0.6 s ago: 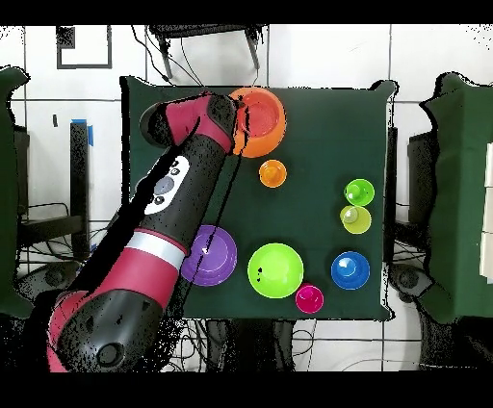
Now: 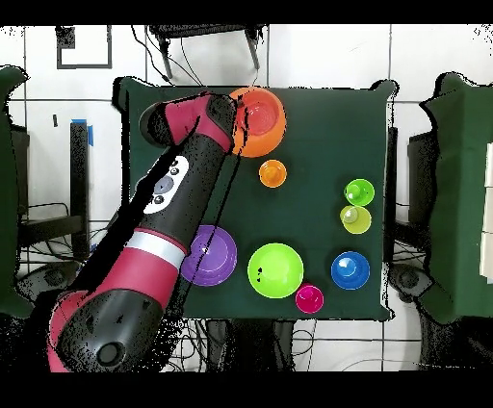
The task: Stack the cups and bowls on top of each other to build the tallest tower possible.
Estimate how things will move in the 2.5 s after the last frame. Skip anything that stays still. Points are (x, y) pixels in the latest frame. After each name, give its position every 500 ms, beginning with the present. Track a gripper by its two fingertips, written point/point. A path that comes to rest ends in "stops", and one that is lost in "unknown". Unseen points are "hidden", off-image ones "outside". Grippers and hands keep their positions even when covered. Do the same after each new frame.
gripper: (240, 101)/(240, 101) (240, 101)/(240, 101) (240, 101)/(240, 101) (239, 99)/(239, 99) (238, 93)/(238, 93) (237, 91)/(237, 91)

